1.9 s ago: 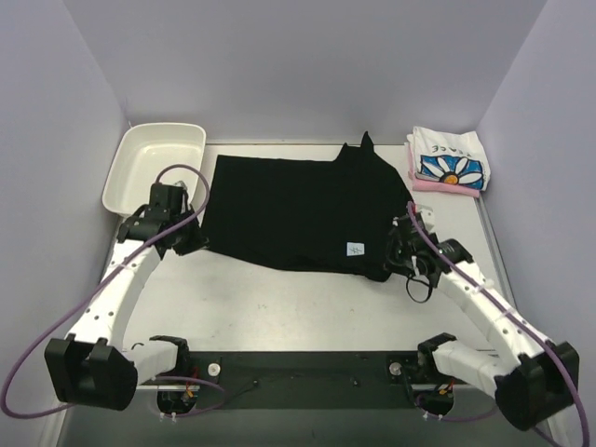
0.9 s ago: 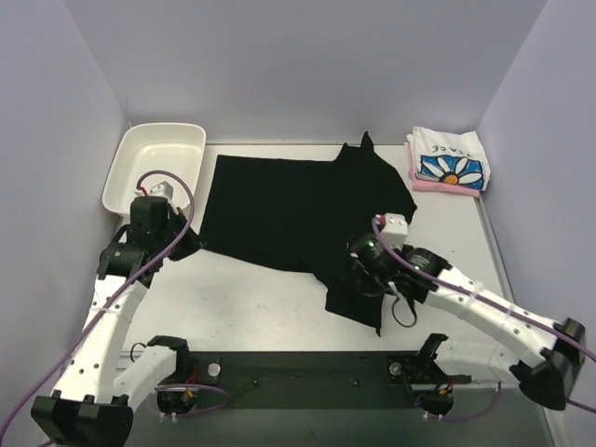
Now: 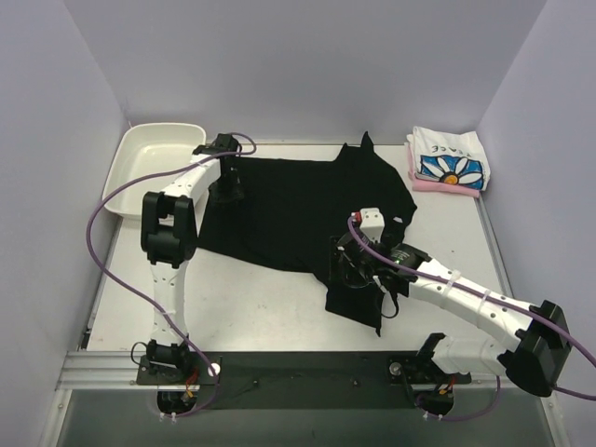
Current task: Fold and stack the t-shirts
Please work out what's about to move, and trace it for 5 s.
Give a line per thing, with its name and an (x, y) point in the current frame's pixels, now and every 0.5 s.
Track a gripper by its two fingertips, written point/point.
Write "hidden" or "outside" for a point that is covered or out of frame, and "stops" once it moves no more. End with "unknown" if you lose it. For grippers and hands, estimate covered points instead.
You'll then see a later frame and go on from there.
black t-shirt: (313, 218) (313, 218) (313, 218) (312, 222) (311, 225) (311, 226) (307, 235) stops
left gripper: (217, 202)/(244, 197) (220, 206)/(246, 202) (221, 210)/(247, 206) (213, 221)/(238, 214) (206, 232)/(230, 222) (206, 266)/(216, 258) (203, 279)/(212, 271) (205, 266)/(218, 256) (215, 246)/(243, 235) (223, 233)/(256, 223) (230, 218)/(262, 209)
right gripper: (331, 272)/(351, 288) (332, 274)/(352, 288) (333, 276)/(353, 290) (331, 278)/(351, 292) (330, 280)/(349, 293) (331, 283)/(351, 296) (335, 284)/(353, 298) (349, 270)/(370, 280) (347, 242)/(376, 255) (348, 237)/(381, 251) (355, 239)/(389, 255)

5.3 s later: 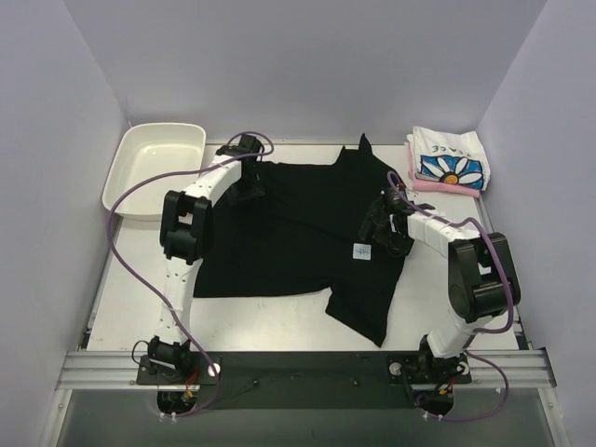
black t-shirt: (309, 234) (309, 223) (308, 220) (310, 221) (312, 223) stops
left gripper: (234, 205)/(265, 196) (224, 194)/(255, 182) (223, 195)/(254, 185) (224, 204)/(255, 195) (221, 216)/(252, 207) (218, 227)/(249, 218) (218, 233)/(250, 224) (221, 232)/(253, 224) stops
right gripper: (360, 237)/(395, 256) (365, 220)/(400, 237) (374, 234)/(404, 250) (381, 251)/(406, 265) (383, 254)/(407, 268) (384, 258)/(408, 270) (378, 260)/(404, 273) (372, 253)/(400, 269) (376, 257)/(403, 272) (388, 262)/(407, 275) (382, 248)/(400, 267)

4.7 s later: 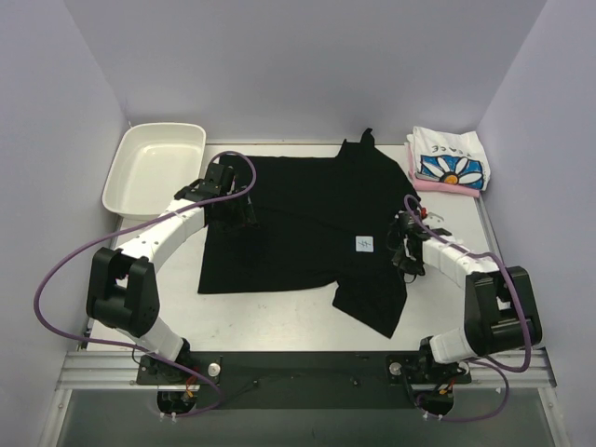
left gripper: (224, 234)/(257, 224) (224, 234)/(257, 224) (224, 234)/(257, 224) (217, 251)/(250, 242) (209, 269)/(243, 260) (210, 266)/(243, 256) (211, 262)/(244, 251) (212, 259)/(244, 247) (209, 263)/(241, 252) (202, 275)/(238, 261) (192, 300)/(229, 280)
right gripper: (392, 262)/(407, 274) (373, 236)/(393, 260) (374, 248)/(396, 268) (368, 266)/(391, 281) (361, 283)/(386, 294) (355, 292)/(380, 302) (350, 300)/(375, 310) (347, 307)/(371, 317) (359, 304)/(382, 317) (387, 259)/(401, 284) (390, 264)/(403, 288)

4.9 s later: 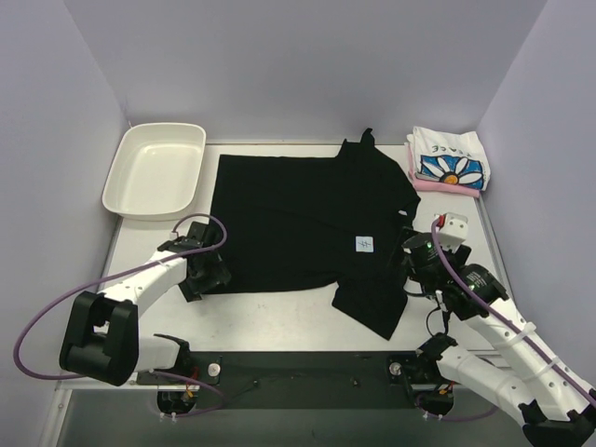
left gripper: (192, 301)/(230, 279) (193, 298)/(220, 281) (203, 291)/(213, 279) (204, 283)/(212, 273) (206, 275)/(211, 268) (204, 273)/(209, 267) (202, 274)/(206, 267) (198, 273)/(202, 267) (193, 270)/(195, 265) (188, 263)/(189, 258) (186, 247)/(187, 242)
right gripper: (390, 263)/(403, 288) (389, 271)/(404, 292) (387, 277)/(404, 295) (381, 298)/(397, 312) (374, 319)/(390, 329) (376, 325)/(389, 333) (381, 327)/(389, 333) (391, 320)/(395, 325) (408, 302)/(411, 307) (420, 283)/(422, 289) (421, 263)/(422, 269)

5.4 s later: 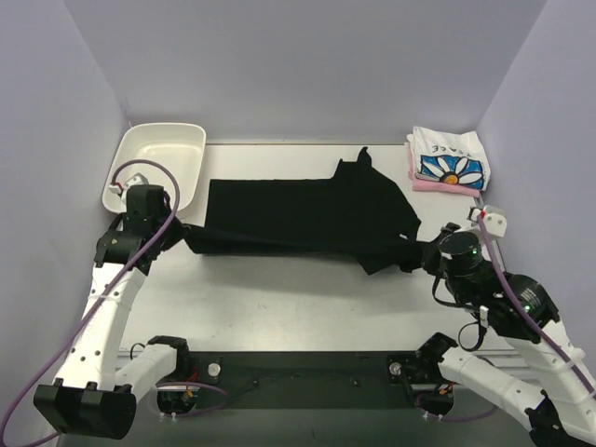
black t-shirt: (315, 217) (315, 213) (329, 206) (320, 210) (317, 170) (325, 80) (323, 171) (314, 241) (315, 219) (317, 183) (320, 145)
left gripper: (184, 234)/(185, 228) (184, 216)/(185, 211) (180, 139)/(182, 132) (176, 77)/(177, 70) (195, 62)/(196, 57) (189, 39)/(189, 34) (212, 187)/(212, 182) (204, 230)/(204, 225) (210, 182)/(210, 176) (219, 122)/(219, 116) (225, 65)/(225, 59)
right gripper: (422, 247)/(422, 253) (426, 222)/(426, 229) (461, 151)/(462, 157) (471, 94)/(471, 101) (452, 47)/(453, 53) (458, 33)/(459, 39) (413, 191)/(413, 197) (412, 243)/(413, 248) (414, 193)/(415, 198) (415, 130)/(417, 135) (419, 74)/(421, 79)

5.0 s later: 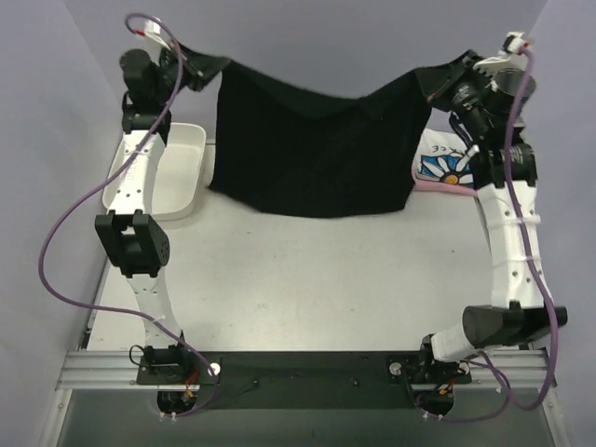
black t-shirt: (319, 149) (329, 133) (308, 220) (307, 225) (307, 228) (307, 229) (307, 227) stops
left gripper: (227, 64)/(227, 59) (202, 122)/(202, 116) (210, 248)/(210, 244) (208, 258)/(208, 254) (206, 268)/(206, 264) (201, 274)/(201, 270) (197, 271)/(197, 267) (204, 266)/(204, 261) (208, 250)/(208, 245) (221, 235)/(222, 229) (220, 234)/(221, 228)
right gripper: (416, 70)/(418, 75) (437, 158)/(438, 164) (401, 251)/(402, 256) (401, 264)/(402, 268) (402, 270)/(404, 274) (416, 279)/(417, 283) (424, 278)/(425, 283) (418, 263)/(419, 267) (407, 244)/(409, 249) (406, 233)/(408, 237) (403, 229)/(405, 234)

